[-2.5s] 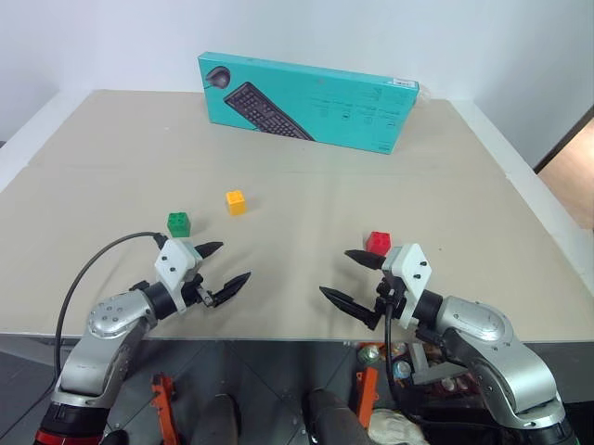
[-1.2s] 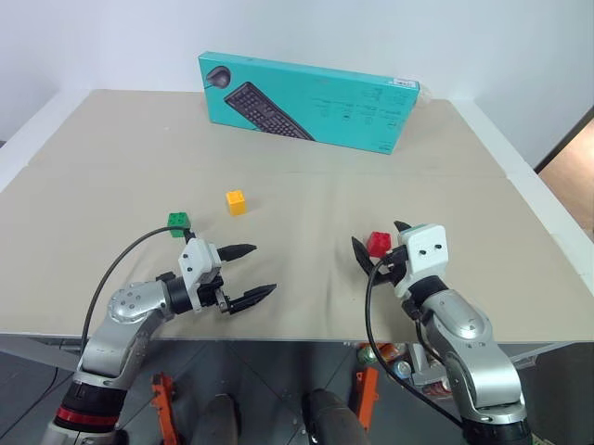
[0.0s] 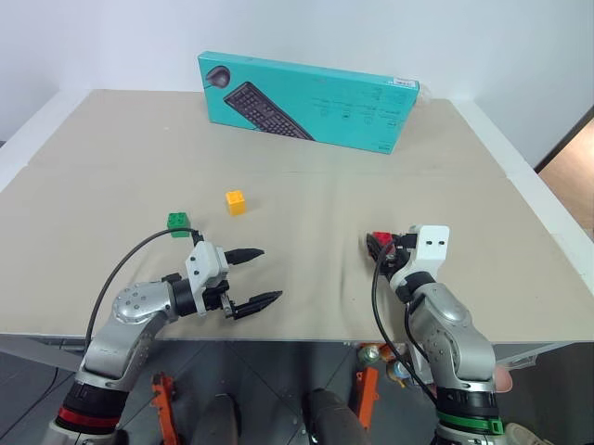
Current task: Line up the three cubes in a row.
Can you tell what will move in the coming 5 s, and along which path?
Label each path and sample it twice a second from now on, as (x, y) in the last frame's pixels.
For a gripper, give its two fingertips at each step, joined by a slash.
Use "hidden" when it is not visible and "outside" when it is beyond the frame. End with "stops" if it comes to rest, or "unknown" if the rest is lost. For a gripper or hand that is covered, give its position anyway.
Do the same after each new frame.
red toy brick: (381, 244) (373, 246) (306, 231) (303, 245) (301, 254) stops
left gripper: (265, 251)/(283, 292) (263, 250)/(282, 290) (261, 251)/(278, 291) (251, 253)/(270, 292) (245, 254)/(266, 292) (234, 245)/(258, 279) (185, 206)/(223, 220) (186, 203)/(228, 210) (177, 210)/(211, 215) (167, 217)/(193, 219) (169, 222)/(190, 224)
right gripper: (386, 235)/(368, 234) (381, 236)/(362, 237) (302, 215)/(293, 235) (296, 231)/(292, 252) (292, 239)/(290, 263) (291, 226)/(289, 263) (292, 200)/(277, 238) (289, 197)/(273, 237) (289, 198)/(272, 238) stops

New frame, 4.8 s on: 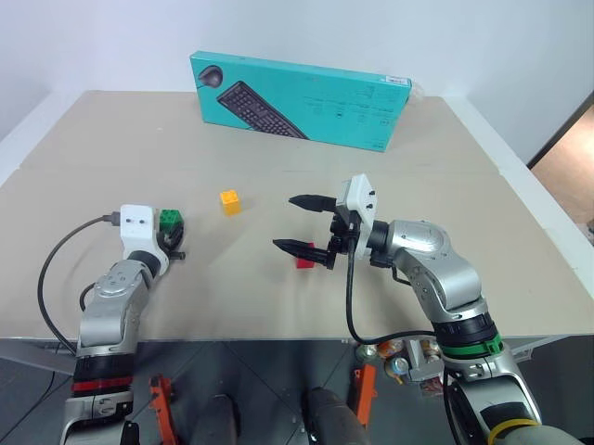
green toy brick: (171, 222) (200, 232) (236, 247) (265, 258) stops
left gripper: (162, 222)/(182, 222) (193, 229)/(210, 235) (233, 240)/(244, 254) (265, 249)/(271, 269) (262, 243)/(266, 273) (229, 223)/(244, 253) (205, 200)/(228, 225) (205, 189)/(227, 213) (212, 190)/(235, 211) (218, 191)/(243, 209) (221, 194)/(242, 204)
right gripper: (288, 200)/(272, 241) (293, 204)/(277, 245) (300, 209)/(284, 250) (306, 213)/(290, 254) (306, 213)/(291, 254) (306, 214)/(291, 255) (305, 213)/(289, 254) (307, 212)/(290, 252) (310, 212)/(293, 253) stops

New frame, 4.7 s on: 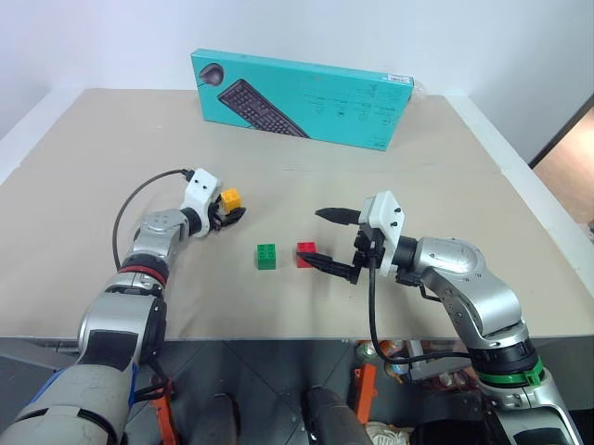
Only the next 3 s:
yellow toy brick: (230, 200) (226, 198) (218, 235) (229, 251) (221, 255) stops
left gripper: (221, 192)/(246, 208) (221, 195)/(239, 202) (218, 231)/(233, 245) (231, 247)/(241, 262) (223, 249)/(233, 267) (225, 251)/(234, 272) (228, 245)/(233, 279)
right gripper: (315, 212)/(297, 253) (315, 212)/(297, 253) (311, 219)/(297, 262) (310, 219)/(295, 262) (312, 222)/(297, 264) stops

